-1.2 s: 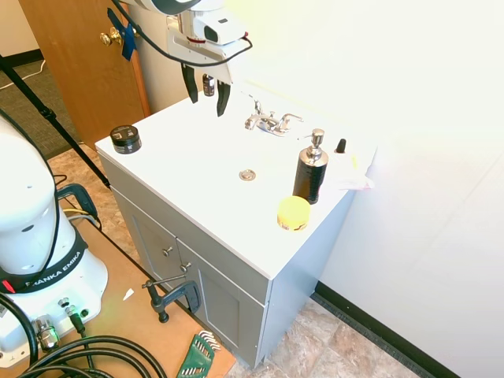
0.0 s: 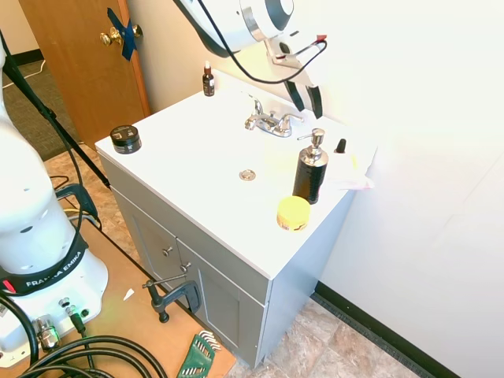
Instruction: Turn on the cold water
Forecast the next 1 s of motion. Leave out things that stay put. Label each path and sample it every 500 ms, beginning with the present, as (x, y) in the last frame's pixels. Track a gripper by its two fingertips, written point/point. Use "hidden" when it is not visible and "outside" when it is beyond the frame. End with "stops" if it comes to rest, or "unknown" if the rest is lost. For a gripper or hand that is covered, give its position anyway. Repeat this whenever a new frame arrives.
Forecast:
gripper: (319, 113)/(302, 106) (317, 125)/(301, 117) (297, 135)/(281, 124)

